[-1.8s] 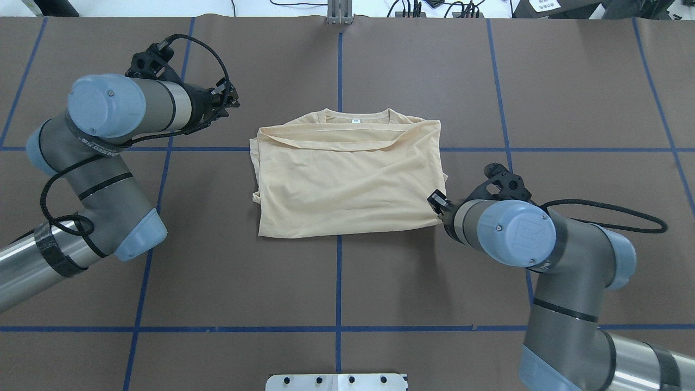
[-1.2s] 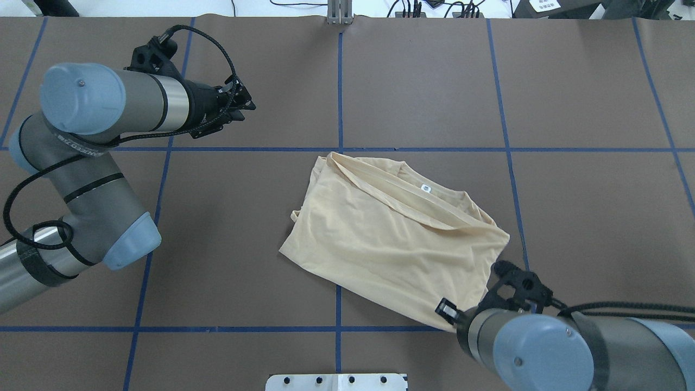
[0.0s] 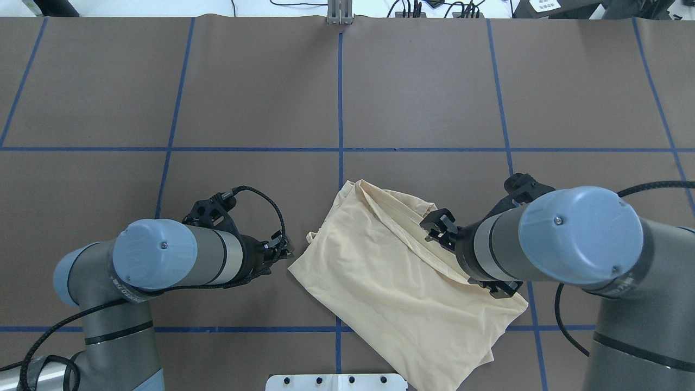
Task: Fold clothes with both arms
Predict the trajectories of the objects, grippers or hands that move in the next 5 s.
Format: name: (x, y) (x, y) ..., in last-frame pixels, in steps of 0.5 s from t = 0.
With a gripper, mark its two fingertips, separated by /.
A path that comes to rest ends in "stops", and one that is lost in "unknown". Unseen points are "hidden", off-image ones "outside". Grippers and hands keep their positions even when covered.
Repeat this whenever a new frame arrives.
cream T-shirt: (406, 280) (406, 280) (406, 280) (406, 280) (406, 280) (406, 280) (406, 280) (406, 280) (406, 280) (399, 272) (363, 242)
robot's left gripper: (269, 265)/(290, 251) (270, 259)/(292, 251) (281, 249)/(302, 248) (288, 252)/(306, 252) (286, 254)/(302, 255) (286, 256)/(301, 256) (287, 258)/(301, 259) (288, 264)/(302, 265) (294, 264)/(294, 265) (286, 240)/(287, 240) (277, 165)/(277, 165)
robot's right gripper: (431, 241)/(469, 278) (426, 220)/(465, 254) (428, 214)/(468, 247) (435, 203)/(476, 233) stops

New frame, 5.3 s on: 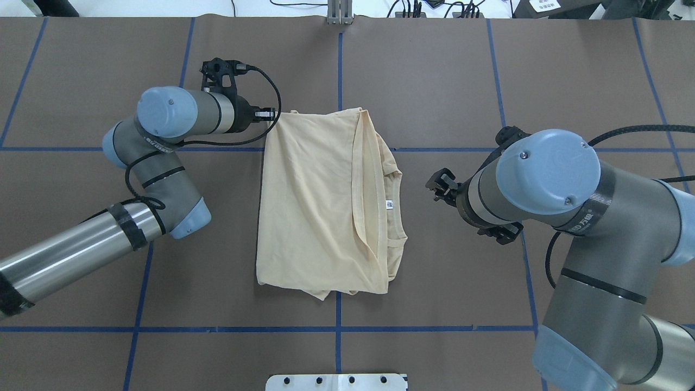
robot's left gripper: (270, 116)/(270, 116) (252, 92)/(270, 93) (229, 105)/(252, 105) (219, 115)/(243, 113) (218, 115)/(242, 113) (218, 116)/(242, 113) (218, 116)/(242, 113) (216, 117)/(239, 115) (212, 120)/(236, 117) stops
robot's right gripper: (439, 198)/(479, 228) (428, 198)/(468, 228) (394, 220)/(426, 253) (374, 250)/(395, 289) (364, 250)/(381, 286) (362, 253)/(377, 284) (361, 254)/(376, 284) (362, 256)/(374, 280) (361, 256)/(374, 280) (364, 263)/(369, 272) (365, 267)/(366, 268)

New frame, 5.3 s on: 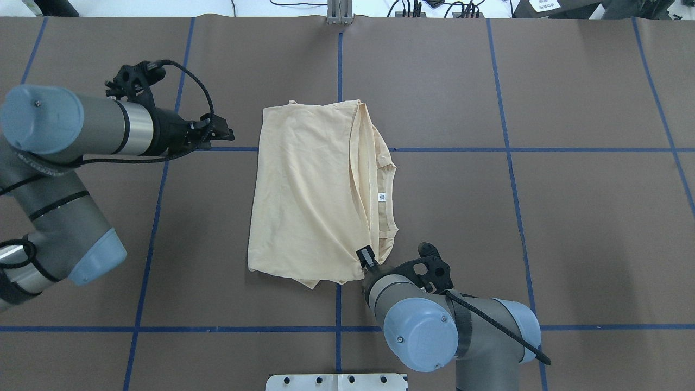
cream T-shirt: (319, 192) (325, 200) (327, 202) (327, 203) (327, 203) (327, 203) (327, 205) (329, 214) (329, 211) (327, 194) (326, 184)
robot's left gripper: (211, 144)/(233, 136) (230, 221)/(250, 204) (244, 277)/(263, 254) (251, 297)/(269, 274) (256, 290)/(272, 270) (259, 287)/(272, 271) (266, 279)/(267, 278) (271, 285)/(272, 284) (275, 272)/(275, 271) (267, 212)/(268, 211) (260, 175)/(261, 175)
robot's right gripper: (368, 267)/(368, 269) (375, 276)/(376, 277) (376, 279)/(377, 280) (377, 279)/(377, 281) (377, 279)/(377, 281) (376, 280)/(377, 281) (375, 279)/(376, 280) (379, 282)/(380, 283) (382, 266)/(382, 267) (381, 201)/(381, 203) (372, 166)/(373, 167)

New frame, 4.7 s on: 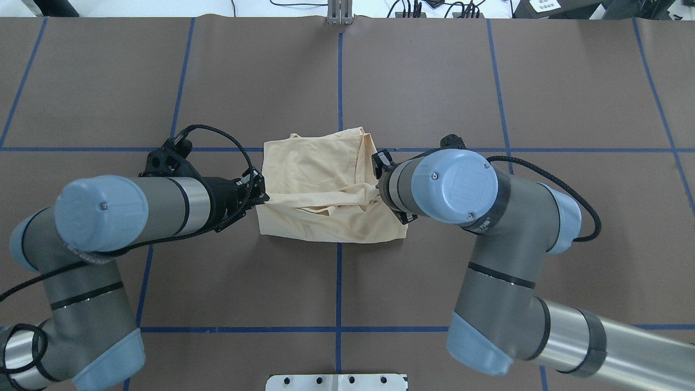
cream T-shirt: (327, 189) (325, 183) (324, 176) (319, 160) stops
robot's left gripper: (265, 197)/(265, 197) (261, 170)/(262, 169) (265, 146)/(266, 145) (263, 117)/(264, 116) (251, 91)/(259, 80) (248, 91)/(257, 78) (190, 122)/(221, 106) (53, 114)/(88, 119) outside outside outside
robot's right gripper: (380, 188)/(381, 189) (368, 160)/(369, 161) (366, 144)/(367, 145) (366, 116)/(367, 119) (365, 77)/(381, 96) (378, 76)/(404, 104) (455, 82)/(487, 103) (580, 79)/(617, 89) outside outside outside

